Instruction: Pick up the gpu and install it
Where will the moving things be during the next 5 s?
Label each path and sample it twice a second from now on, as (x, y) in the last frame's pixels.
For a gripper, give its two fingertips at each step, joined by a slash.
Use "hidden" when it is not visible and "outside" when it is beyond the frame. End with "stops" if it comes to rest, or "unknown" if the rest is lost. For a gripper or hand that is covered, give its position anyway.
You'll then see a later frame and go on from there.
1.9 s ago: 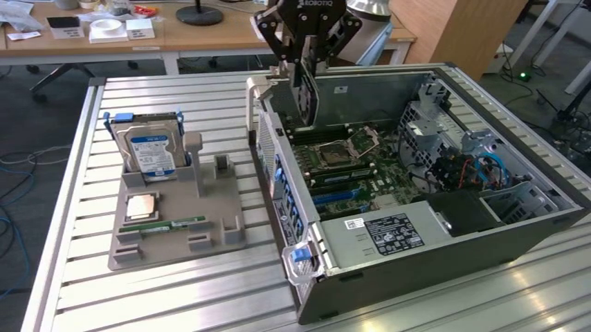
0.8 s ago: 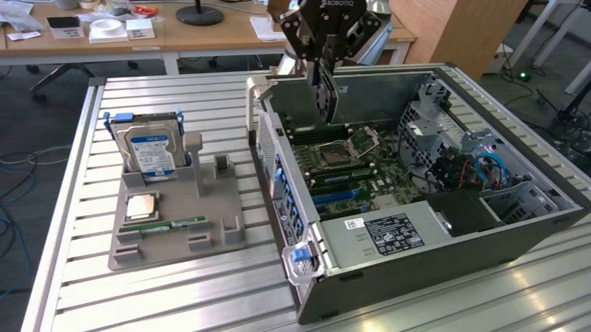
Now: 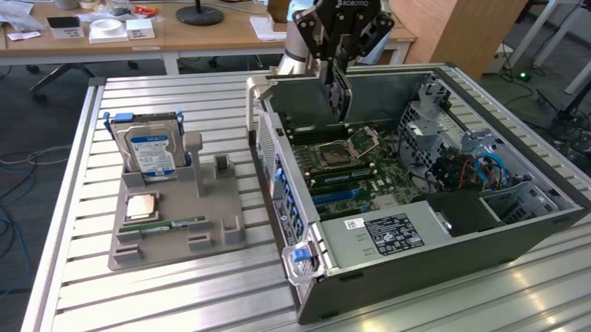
graphics card: (332, 82) (340, 82) (347, 81) (354, 80) (360, 80) (367, 80) (374, 79) (380, 79) (387, 78) (393, 78) (399, 77)
gripper: (335, 81)/(324, 81) (342, 80)/(332, 81) (349, 79)/(339, 80) (356, 79)/(346, 79) (363, 78)/(353, 79) (370, 78)/(360, 78) (377, 77)/(368, 78) (384, 77)/(374, 77) (391, 76)/(381, 77) (397, 75)/(388, 76) (404, 75)/(395, 75)

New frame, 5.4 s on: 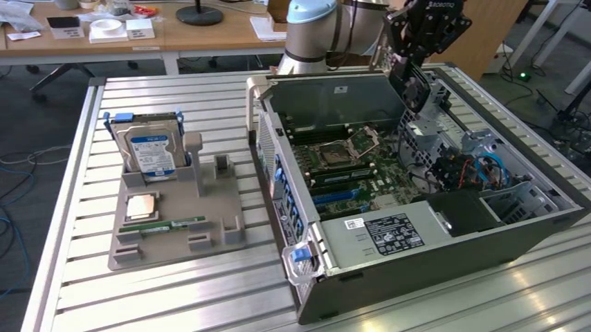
graphics card: (404, 77) (408, 77) (410, 77) (411, 76) (415, 76) (419, 75) (424, 75) (429, 75) stops
gripper: (409, 74)/(400, 75) (414, 74)/(405, 74) (415, 74)/(406, 74) (416, 74)/(407, 74) (420, 73)/(411, 74) (425, 73)/(416, 73) (429, 72)/(421, 73) (435, 72)/(426, 72) stops

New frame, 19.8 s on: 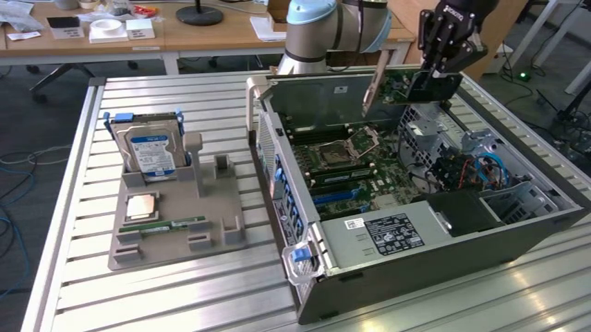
graphics card: (415, 86) (413, 88) (411, 90) (411, 91) (410, 91) (410, 92) (409, 92) (409, 93) stops
gripper: (422, 81)/(427, 87) (420, 84)/(425, 90) (418, 86)/(423, 92) (418, 86)/(423, 92) (418, 87)/(423, 92) (417, 88)/(422, 93) (417, 88)/(422, 94) (416, 90)/(421, 96) stops

